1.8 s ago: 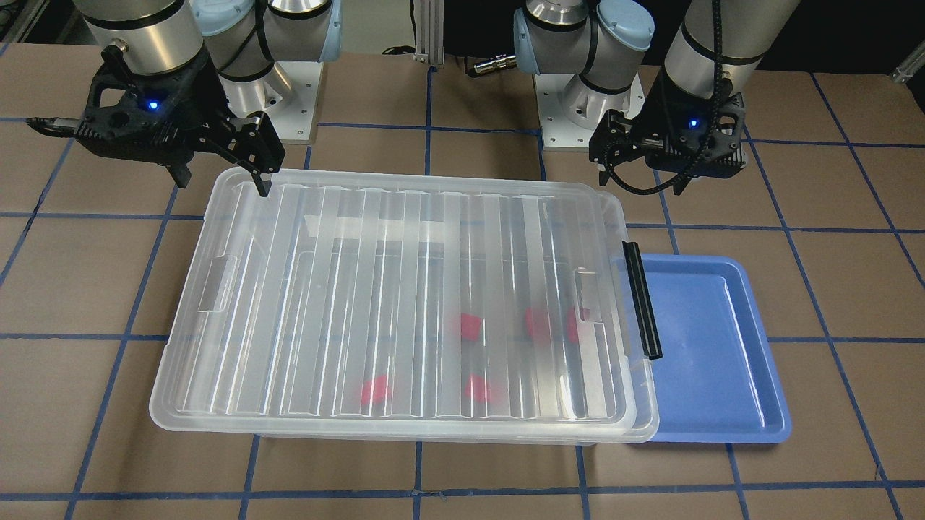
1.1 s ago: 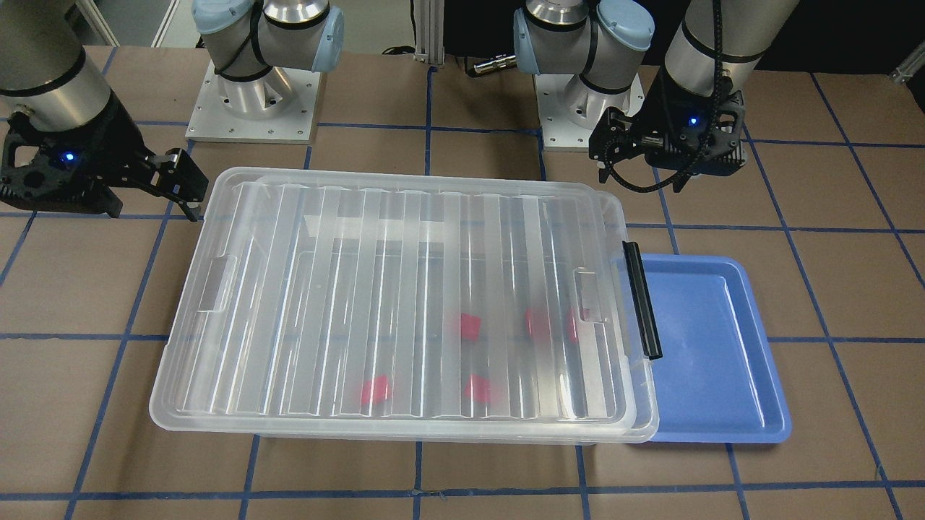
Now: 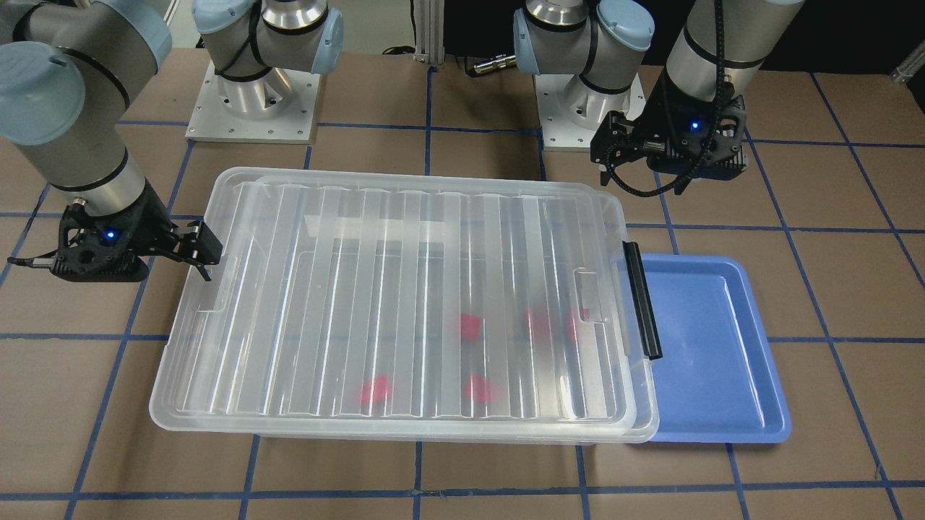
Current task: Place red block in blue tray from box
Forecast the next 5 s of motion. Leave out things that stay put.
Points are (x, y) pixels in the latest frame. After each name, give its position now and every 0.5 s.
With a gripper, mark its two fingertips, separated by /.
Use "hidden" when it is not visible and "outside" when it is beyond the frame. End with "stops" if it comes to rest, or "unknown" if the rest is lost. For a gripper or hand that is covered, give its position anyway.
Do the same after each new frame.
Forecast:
clear plastic box lid: (400, 302) (399, 302) (365, 301) (328, 300) (293, 299) (273, 298) (255, 297) (238, 296) stops
robot's left gripper: (672, 191)/(606, 183) (671, 195)/(606, 186) (672, 196)/(606, 187) (673, 198)/(608, 189) (681, 205)/(616, 198) (661, 220)/(597, 213) (619, 246)/(560, 240) (588, 267)/(543, 263) (580, 283)/(536, 279) (568, 299)/(525, 295) (563, 310)/(521, 307)
robot's right gripper: (208, 274)/(143, 275) (202, 282)/(137, 282) (167, 283)/(101, 285) (127, 283)/(58, 287) (94, 282)/(23, 287) (63, 281)/outside (52, 279)/outside (39, 275)/outside (30, 273)/outside outside (23, 197)/outside

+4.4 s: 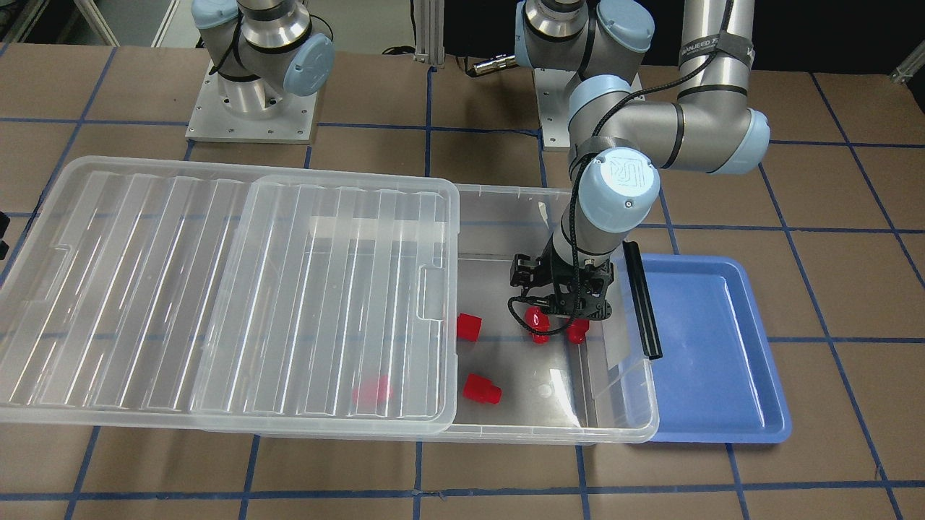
red block: (538, 324) (538, 324) (537, 323) (536, 322) (536, 322) (540, 322) (567, 323) (649, 321) (731, 319) (767, 324) (736, 339)
robot's left gripper: (569, 298)/(526, 294) (564, 309)/(522, 305) (560, 315)/(519, 312) (558, 317)/(518, 315) (547, 317)/(519, 315) (542, 318)/(528, 317) (558, 316)/(543, 315) (617, 296)/(599, 296) (746, 296)/(728, 297) (764, 316)/(749, 316) (729, 332)/(715, 331)
robot's right gripper: (2, 255)/outside (10, 201)/outside (129, 185)/(51, 178) (212, 184)/(137, 173) (218, 185)/(143, 173) stops

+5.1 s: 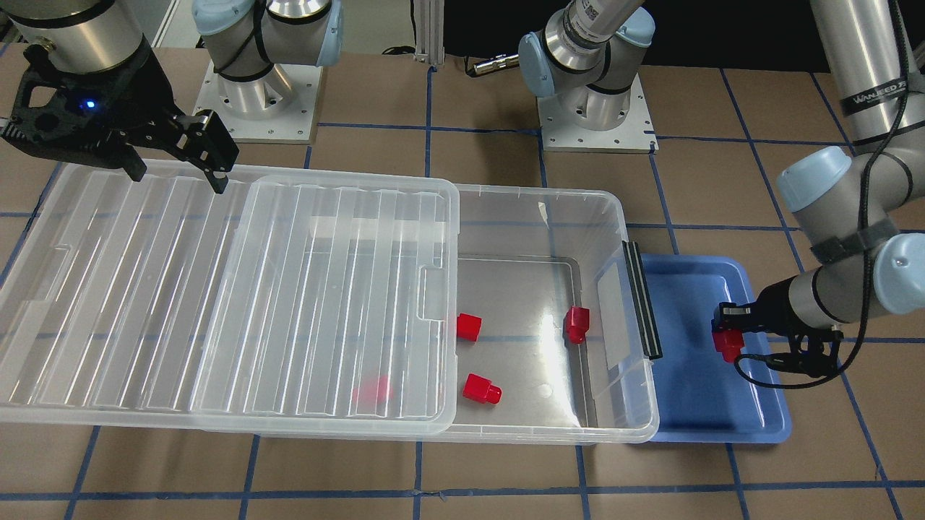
red block: (728, 342) (717, 342) (707, 342) stops
robot's left gripper: (724, 334)/(710, 332) (717, 336)/(701, 333) (757, 336)/(708, 328) (807, 301)/(748, 297) (806, 241)/(737, 238) (741, 224)/(671, 219) (697, 210)/(629, 203) (693, 207)/(625, 202) stops
robot's right gripper: (220, 187)/(145, 176) (220, 187)/(146, 176) (220, 187)/(146, 176) (221, 187)/(146, 176) (221, 187)/(147, 176) (221, 187)/(147, 176) (221, 187)/(146, 176) (221, 187)/(147, 177) (221, 187)/(147, 177) (182, 195)/(104, 189) (54, 193)/outside

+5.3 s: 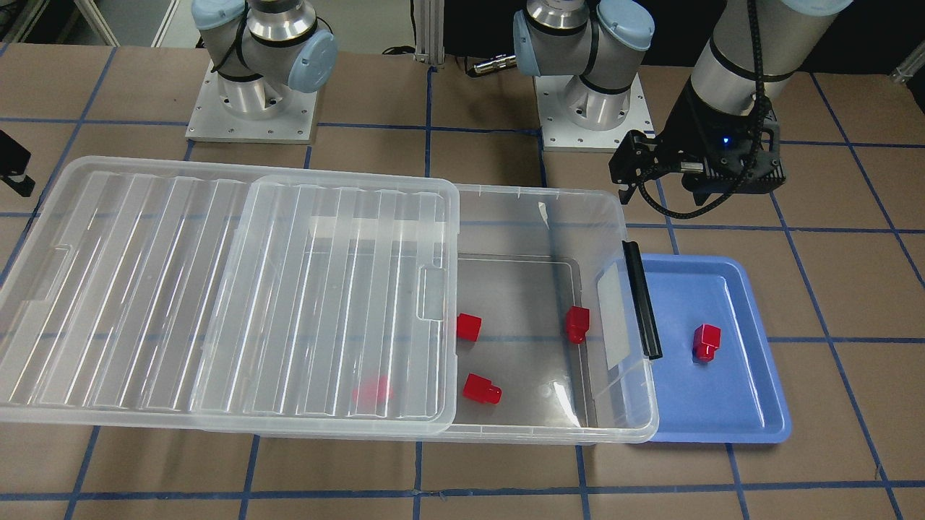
clear plastic box lid: (234, 296) (234, 296) (240, 296) (256, 297) (272, 299) (297, 300) (330, 301) (363, 302) (399, 302) (410, 303) (420, 303)
robot's right gripper: (12, 195)/outside (4, 221)/outside (16, 235)/outside (30, 244)/outside (53, 252)/outside (89, 261)/(27, 265) (119, 267)/(58, 270) (147, 270)/(86, 271) (183, 272)/(122, 272) (205, 272)/(144, 273) (195, 276)/(131, 277)

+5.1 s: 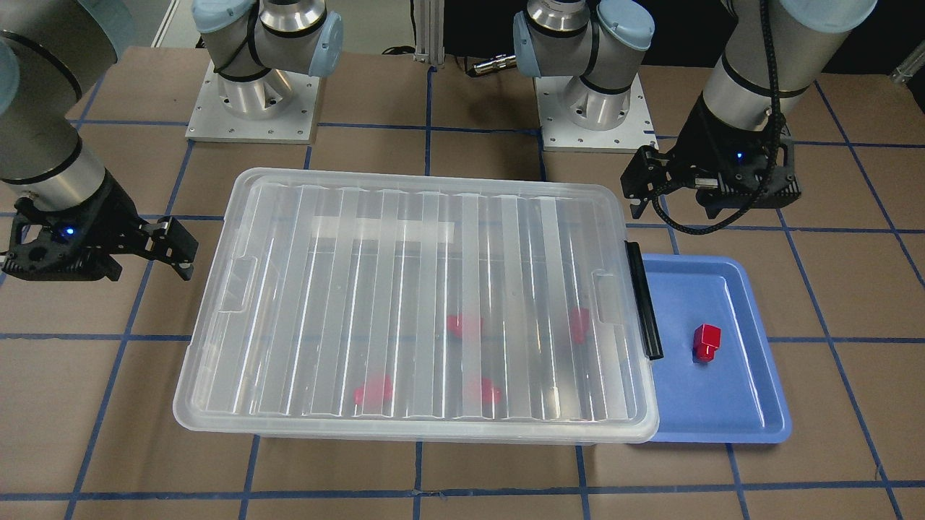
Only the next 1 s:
robot's right gripper: (188, 273)/(122, 274) (165, 216)/(92, 214) (207, 180)/(134, 175)

